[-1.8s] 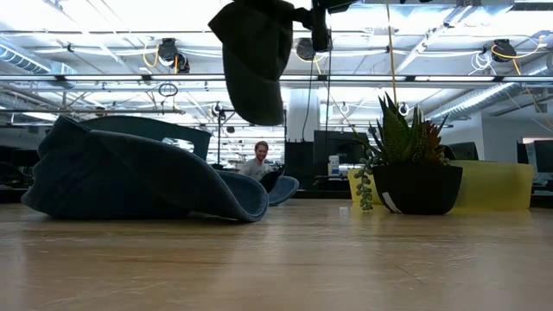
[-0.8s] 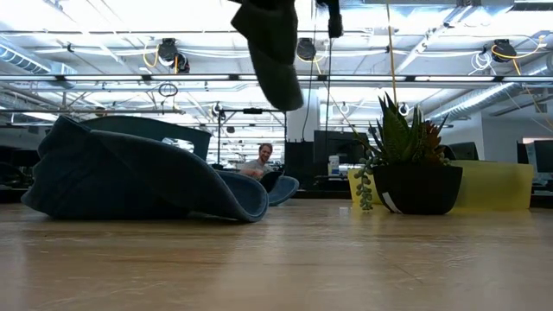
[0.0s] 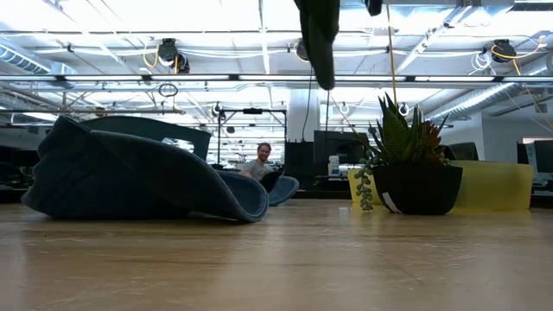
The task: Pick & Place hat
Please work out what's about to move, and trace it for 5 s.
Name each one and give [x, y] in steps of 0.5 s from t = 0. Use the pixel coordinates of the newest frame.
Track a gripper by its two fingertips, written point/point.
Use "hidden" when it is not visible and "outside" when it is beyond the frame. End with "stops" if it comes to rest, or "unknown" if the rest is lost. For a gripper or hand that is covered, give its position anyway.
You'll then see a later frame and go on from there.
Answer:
dark green cap: [318, 22] [332, 16] [365, 7] [385, 24] [395, 34] [405, 43] [410, 66] [407, 108] [414, 131] [425, 139] [435, 149]
robot's right gripper: outside outside outside outside outside outside [387, 33]/[386, 32] [385, 74]/[385, 73] [394, 103]/[393, 103] [410, 108]/[409, 107] [433, 138]/[433, 137]

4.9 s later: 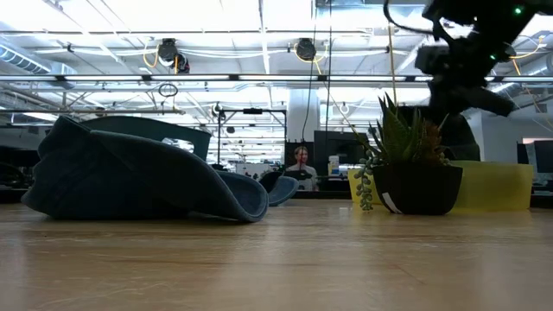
dark green cap: [433, 148] [443, 155] [449, 158] stops
robot's right gripper: [425, 130]/[425, 129] [455, 163]/[454, 162] [468, 180]/[463, 178] [473, 173]/[450, 163] [472, 138]/[451, 135] [487, 99]/[468, 111] [442, 37]/[434, 56] [431, 22]/[420, 40] outside outside outside

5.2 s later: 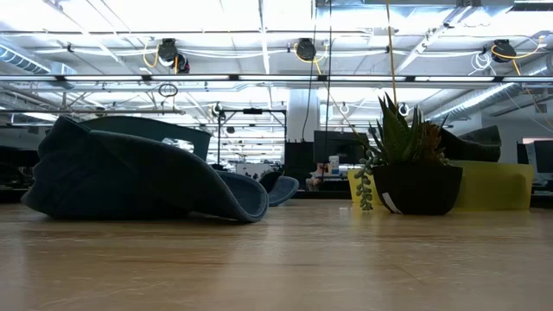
dark navy cap: hidden hidden hidden hidden hidden hidden hidden [531, 36] [490, 18] [445, 9] [408, 3]

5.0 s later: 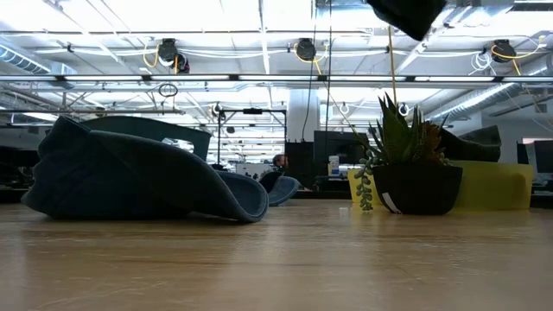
dark navy cap: [408, 3] [350, 0] hidden hidden hidden hidden hidden hidden hidden hidden hidden

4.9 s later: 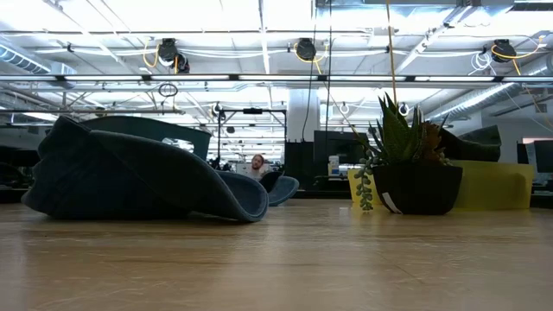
dark navy cap: hidden hidden hidden hidden hidden hidden hidden hidden hidden [261, 54] [239, 61]
robot's left gripper: outside outside outside outside outside outside outside outside outside outside [228, 16]/outside

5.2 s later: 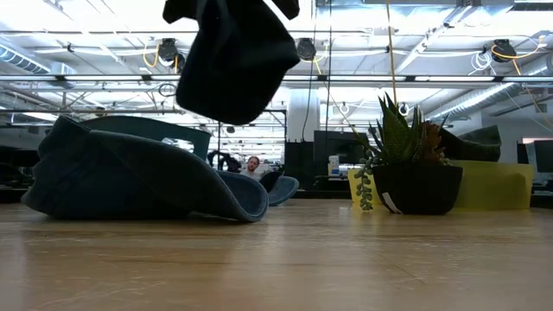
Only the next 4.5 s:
dark navy cap: [237, 57] [236, 55] [212, 52] [189, 48] [165, 45] [150, 81] [139, 112] [126, 139] [127, 146] [124, 152]
robot's left gripper: [225, 27]/outside [228, 21]/[228, 20] [216, 8]/[217, 8] [186, 13]/[187, 13] [157, 16]/[157, 16] [142, 54]/[142, 54] [129, 88]/[129, 88] [116, 126]/[118, 126] [116, 127]/[128, 127] [109, 133]/[130, 133]

